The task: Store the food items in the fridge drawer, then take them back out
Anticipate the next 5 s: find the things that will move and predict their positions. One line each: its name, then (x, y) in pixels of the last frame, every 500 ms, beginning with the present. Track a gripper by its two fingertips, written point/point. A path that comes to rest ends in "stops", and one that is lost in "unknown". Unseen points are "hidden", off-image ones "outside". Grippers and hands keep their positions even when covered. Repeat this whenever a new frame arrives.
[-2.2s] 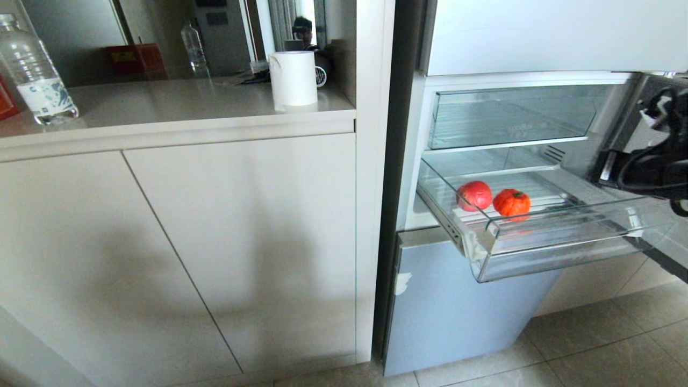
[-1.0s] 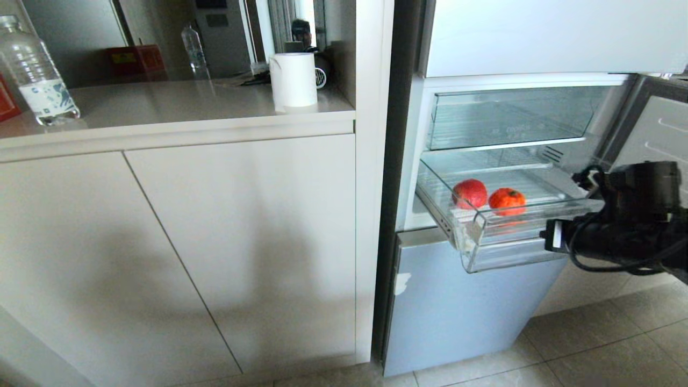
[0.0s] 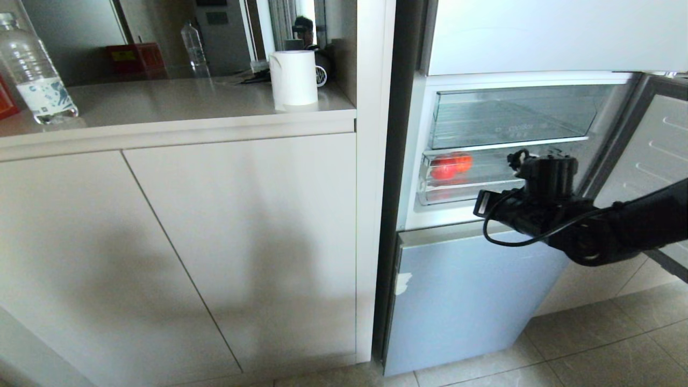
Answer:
clear plastic fridge drawer: (495, 172) (495, 172) (495, 172) (491, 172) (437, 166) (341, 161) (316, 163) stops
silver middle fridge door: (675, 184) (675, 184) (675, 184) (673, 183) (636, 171) (553, 160) (530, 158) stops
red apple: (441, 170) (441, 170) (441, 170) (438, 170) (390, 168) (305, 170) (281, 172) stops
small orange pumpkin: (459, 163) (459, 163) (459, 163) (456, 163) (408, 161) (323, 160) (299, 162) stops
robot's right gripper: (484, 199)/(485, 199) (628, 216)/(630, 216) outside outside outside outside outside outside outside outside outside

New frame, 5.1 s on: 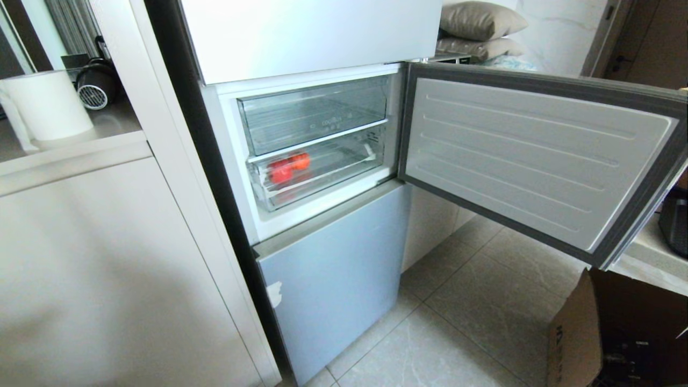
silver middle fridge door: (530, 158) (530, 158) (527, 162) (520, 167) (508, 172) (487, 176) (434, 178) (364, 172) (329, 158) (325, 154) (325, 154)
robot's right gripper: outside outside outside outside outside (579, 167)/(580, 167) (474, 150)/(475, 151) (384, 145)/(385, 145) (358, 151)/(359, 152) (365, 162)/(365, 162) (440, 125)/(441, 125)

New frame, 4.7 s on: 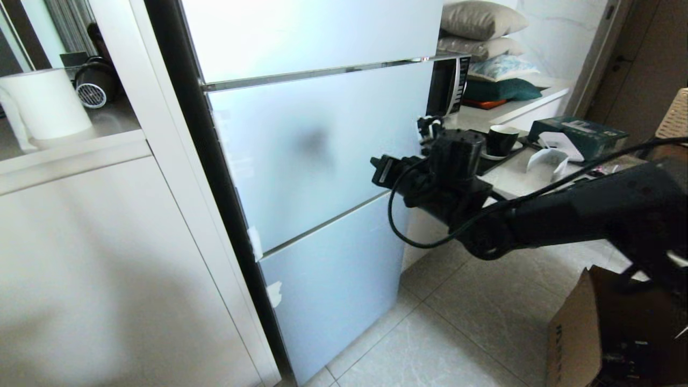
robot's left gripper: outside outside outside outside outside outside outside outside outside (35, 336)/(37, 335) (165, 211)/(166, 209)
robot's right gripper: (373, 159)/(374, 159) (543, 100)/(543, 101) outside outside outside outside outside outside stops

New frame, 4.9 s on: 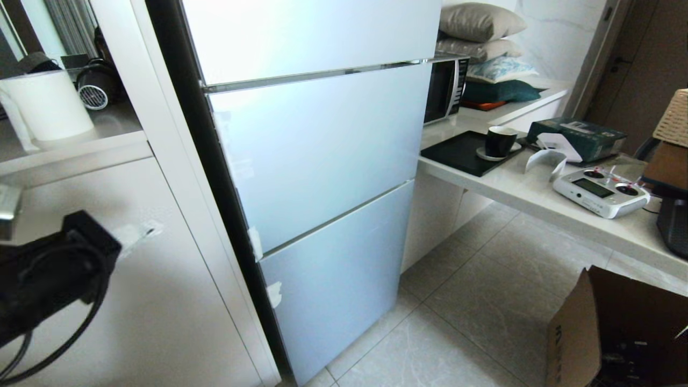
silver middle fridge door: (325, 154) (325, 154) (325, 154) (325, 154) (325, 154) (326, 154) (335, 159) (391, 167) (465, 174) (517, 167) (528, 161)
robot's left gripper: (153, 222)/(154, 220) (189, 163)/(190, 162) (197, 147)/(198, 146) (203, 138)/(204, 136) (217, 137)/(218, 136) (237, 144)/(238, 142) (250, 149)/(251, 148) (281, 167)/(282, 166) (304, 230)/(305, 229) (147, 166)/(149, 166) outside

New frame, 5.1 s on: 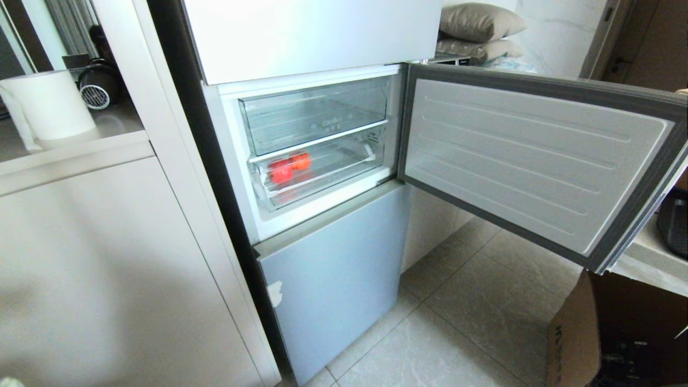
clear plastic fridge drawer: (316, 163) (316, 163) (316, 163) (382, 163) (458, 169) (527, 177) (541, 178) stops
silver middle fridge door: (529, 160) (526, 164) (521, 168) (579, 178) (633, 190) (675, 202) (684, 204) stops
red apple: (281, 172) (281, 172) (281, 172) (341, 168) (408, 169) (468, 173) (480, 174) stops
small orange pumpkin: (299, 162) (299, 162) (299, 162) (358, 160) (426, 163) (488, 169) (500, 170) stops
robot's right gripper: outside outside outside outside outside outside outside (651, 254)/(661, 255) (515, 202)/(546, 204) (485, 196)/(520, 197) (473, 184)/(512, 186)

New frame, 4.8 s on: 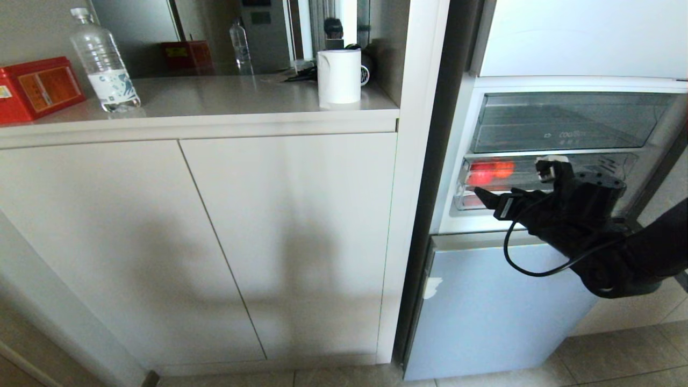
clear plastic fridge drawer: (541, 178) (541, 178) (541, 178) (541, 178) (541, 178) (543, 180) (546, 181) (555, 189) (562, 195) (569, 202) (577, 210)
red apple: (480, 174) (480, 174) (480, 174) (480, 174) (480, 174) (483, 176) (485, 177) (493, 185) (499, 191) (504, 198) (511, 206)
small orange pumpkin: (500, 170) (500, 170) (500, 170) (500, 170) (500, 170) (502, 171) (504, 173) (512, 179) (519, 184) (527, 191) (538, 200)
robot's right gripper: (477, 189)/(514, 190) (467, 184)/(505, 186) (463, 178)/(501, 180) (461, 175)/(499, 176) (461, 175)/(487, 176) (463, 175)/(465, 175) (463, 184)/(464, 184) (473, 193)/(475, 193) (483, 200)/(485, 200) (486, 208)/(488, 208) (494, 216)/(496, 216)

